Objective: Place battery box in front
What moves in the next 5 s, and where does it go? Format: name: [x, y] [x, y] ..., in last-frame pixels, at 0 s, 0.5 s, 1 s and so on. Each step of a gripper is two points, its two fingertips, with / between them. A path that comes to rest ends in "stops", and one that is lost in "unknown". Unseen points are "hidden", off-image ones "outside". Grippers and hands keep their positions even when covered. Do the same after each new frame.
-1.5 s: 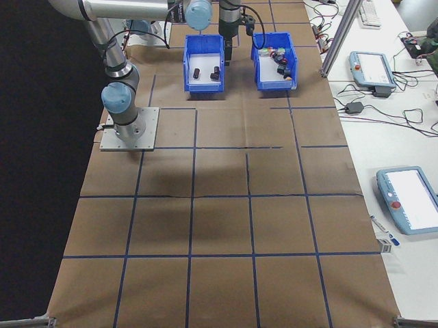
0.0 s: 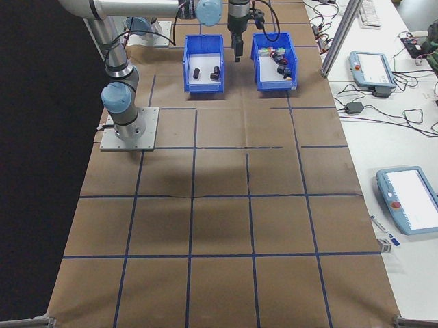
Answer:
blue bin with black batteries: [204, 64] [204, 64] [204, 64] [204, 64] [204, 64] [204, 64] [204, 64] [208, 60] [220, 48] [233, 36] [261, 38]
blue bin with colored buttons: [274, 61] [274, 61] [274, 61] [274, 61] [274, 61] [274, 61] [275, 60] [279, 63] [294, 73] [306, 84] [284, 110]
robot's left gripper: outside outside [187, 13]/[203, 18] [179, 35]/[196, 39] [180, 46]/[196, 48] [179, 51]/[195, 53] [188, 61]/[190, 61] [189, 61]/[189, 61] [195, 51]/[195, 51] [216, 36]/[216, 36] [243, 37]/[243, 37]
robot's right gripper: [235, 48]/[237, 62] [251, 41]/[263, 53] [254, 34]/[271, 38] [248, 35]/[265, 34] [248, 43]/[264, 42] [250, 55]/[261, 55] [255, 55]/[256, 55] [261, 49]/[261, 49] [281, 51]/[281, 51] [283, 75]/[283, 75] [263, 101]/[263, 101]

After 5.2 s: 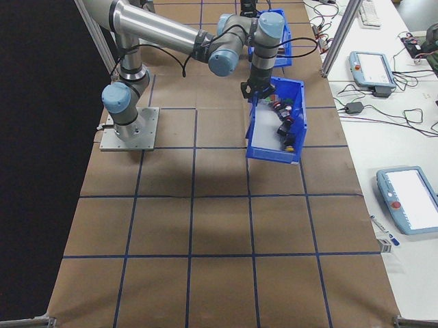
blue bin with black batteries: [271, 38] [273, 47] [274, 57] [273, 61] [271, 65] stops
blue bin with colored buttons: [276, 120] [263, 118] [250, 116] [246, 116] [244, 117] [235, 113] [224, 102] [212, 87] [214, 75] stops
robot's left gripper: [250, 41]/[250, 41] [255, 55]/[255, 55] [255, 58]/[256, 58] [247, 61]/[261, 61] [246, 56]/[263, 56] [244, 29]/[259, 31] outside/[242, 4] outside outside outside outside
robot's right gripper: [254, 105]/[254, 105] [229, 103]/[229, 103] [224, 103]/[224, 103] [222, 104]/[222, 104] [221, 104]/[221, 104] [215, 102]/[215, 102] [200, 92]/[200, 92] [195, 77]/[195, 77] [196, 69]/[197, 69] [197, 65]/[198, 64] [188, 65]/[204, 64]

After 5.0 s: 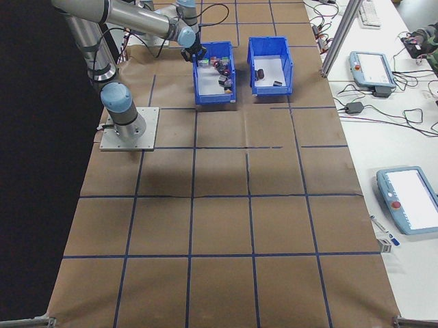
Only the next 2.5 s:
robot's right gripper: [188, 65]/[204, 64] [191, 63]/[207, 61] [202, 48]/[220, 48] [219, 45]/[234, 52] [226, 49]/[229, 61] [227, 49]/[227, 62]

